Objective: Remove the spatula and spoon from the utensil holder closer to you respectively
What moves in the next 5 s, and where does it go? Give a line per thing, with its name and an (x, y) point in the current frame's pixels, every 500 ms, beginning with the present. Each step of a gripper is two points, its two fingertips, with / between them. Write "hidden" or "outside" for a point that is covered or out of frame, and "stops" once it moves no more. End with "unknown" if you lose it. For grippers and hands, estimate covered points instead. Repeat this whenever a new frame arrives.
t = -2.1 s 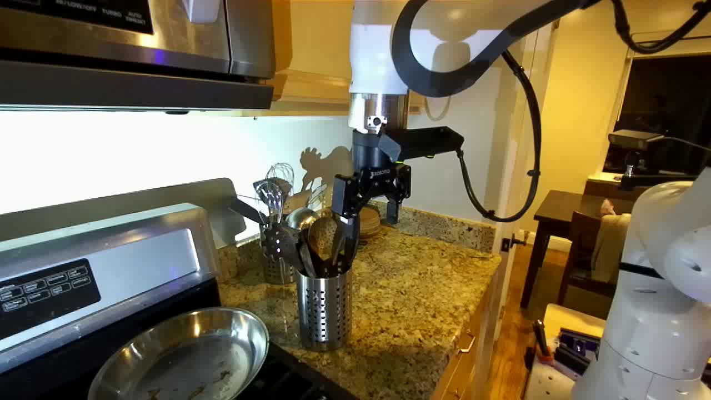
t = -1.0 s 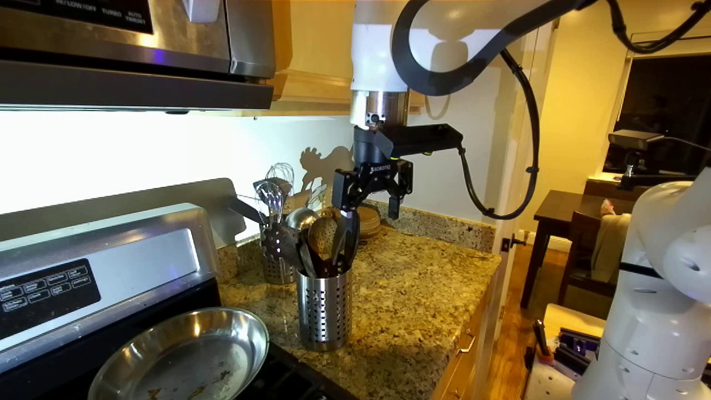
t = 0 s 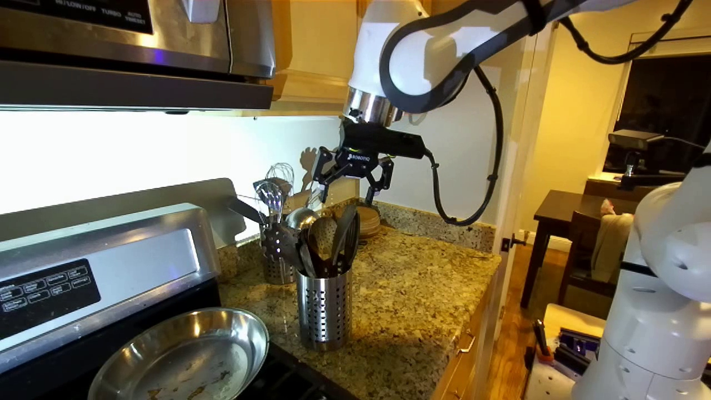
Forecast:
dark wooden spatula: (336, 264) (335, 264) (332, 264) (327, 263) (322, 264) (321, 264) (318, 265) (309, 266) (308, 267) (313, 268) (319, 270)
wooden spoon: (324, 272) (324, 272) (324, 272) (324, 272) (323, 272) (323, 273) (320, 275) (314, 278) stops
gripper: (365, 203)/(325, 199) (355, 205)/(316, 199) (346, 202)/(308, 194) (333, 209)/(293, 199) (326, 227)/(290, 219) (326, 221)/(289, 213) (320, 220)/(293, 213) (310, 221)/(305, 220) (312, 223)/(306, 221) (327, 225)/(300, 220) (336, 225)/(293, 217)

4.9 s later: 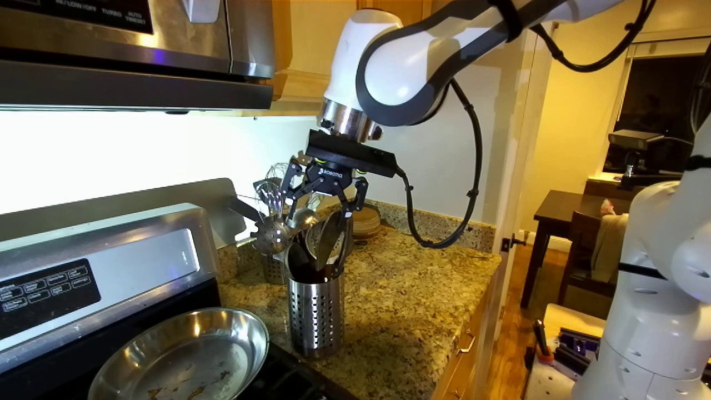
dark wooden spatula: (319, 270) (320, 270) (322, 270) (328, 270) (333, 270) (332, 270) (332, 266) (326, 256) (323, 231) (327, 195) (342, 157)
wooden spoon: (311, 280) (311, 280) (312, 280) (318, 280) (324, 280) stops
gripper: (336, 224)/(293, 216) (335, 229)/(297, 221) (344, 230)/(299, 221) (349, 226)/(312, 218) (350, 223)/(320, 217) (341, 223)/(330, 221) (337, 222)/(333, 221) (325, 214)/(321, 213) (323, 187)/(319, 186) (328, 149)/(323, 148) (339, 93)/(334, 92)

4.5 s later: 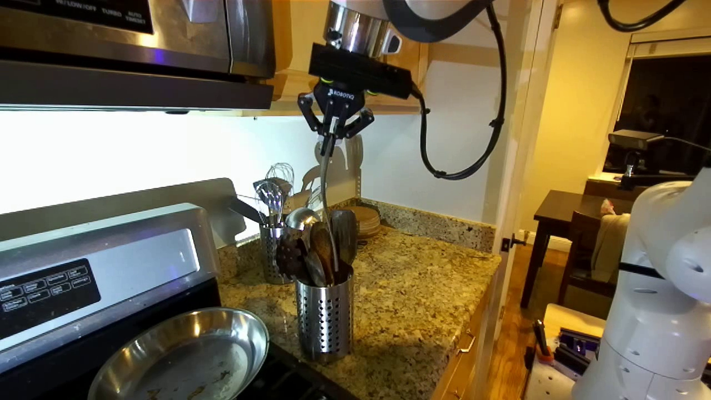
dark wooden spatula: (325, 198) (341, 160) (357, 122) (374, 113) (394, 155) (405, 207) (404, 244) (403, 266) (404, 270) (412, 268) (408, 265)
gripper: (327, 152)/(323, 152) (337, 97)/(333, 95) (360, 55)/(356, 53) (380, 54)/(376, 53) (391, 108)/(387, 108) (406, 158)/(403, 158) (409, 198)/(406, 197) (412, 217)/(409, 216) (412, 217)/(409, 216) (426, 219)/(423, 218) (427, 224)/(425, 223)

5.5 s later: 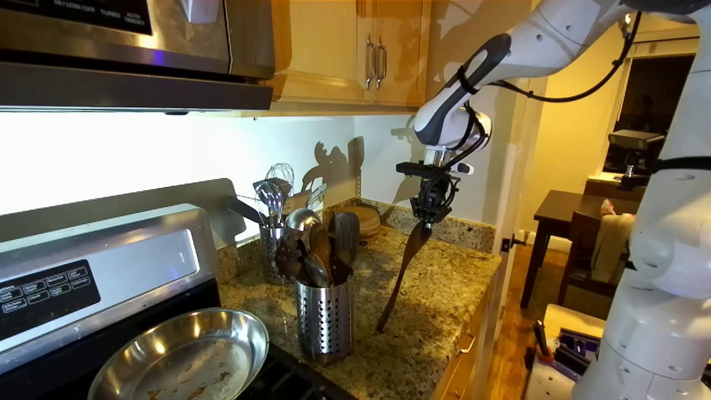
dark wooden spatula: (404, 270) (403, 284) (402, 297) stops
gripper: (425, 234)/(423, 233) (427, 251)/(426, 251) (434, 263)/(423, 259) (439, 249)/(418, 240) (450, 230)/(424, 220) (439, 212)/(409, 200) (428, 191)/(396, 179) (424, 183)/(390, 170) (417, 181)/(382, 168) (385, 174)/(346, 159) (355, 171)/(315, 155)

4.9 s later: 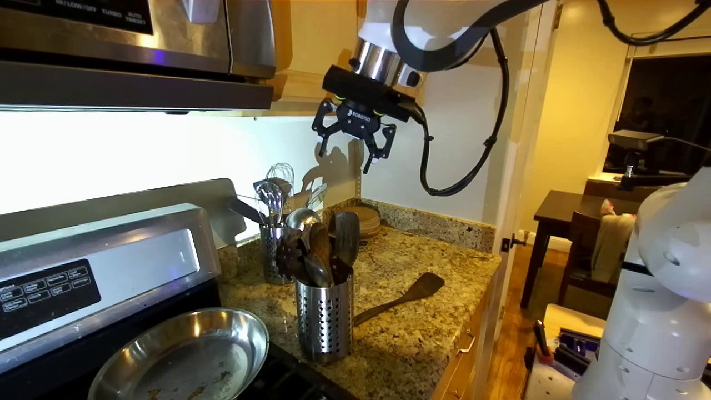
gripper: (363, 169)/(323, 153) (341, 187)/(299, 172) (336, 202)/(294, 188) (336, 205)/(294, 191) (335, 215)/(294, 202) (335, 232)/(294, 220) (329, 242)/(301, 234) (319, 244)/(311, 242) (317, 240)/(311, 239) (327, 248)/(305, 243) (341, 246)/(300, 238)

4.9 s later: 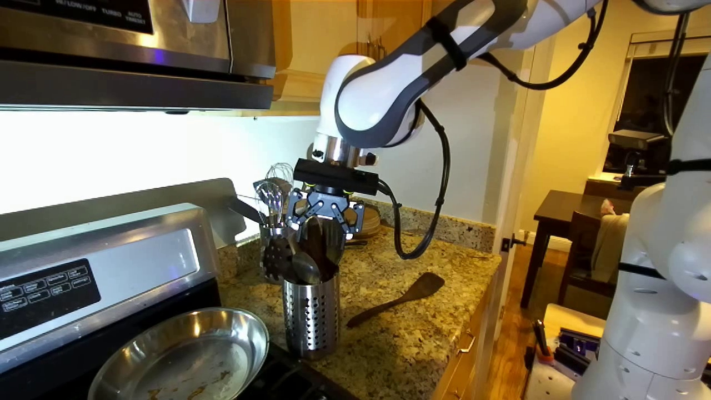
wooden spoon: (319, 273) (319, 273) (319, 273) (319, 273) (316, 273) (312, 271) (310, 268) (317, 250) (323, 232) (326, 208) (328, 167)
gripper: (340, 247)/(301, 240) (337, 237)/(296, 228) (336, 233)/(297, 222) (325, 235)/(298, 226) (314, 239)/(305, 236) (310, 236)/(304, 234) (310, 240)/(304, 239) (331, 246)/(325, 244) (330, 217)/(324, 216) (325, 178)/(318, 175) (329, 126)/(322, 123)

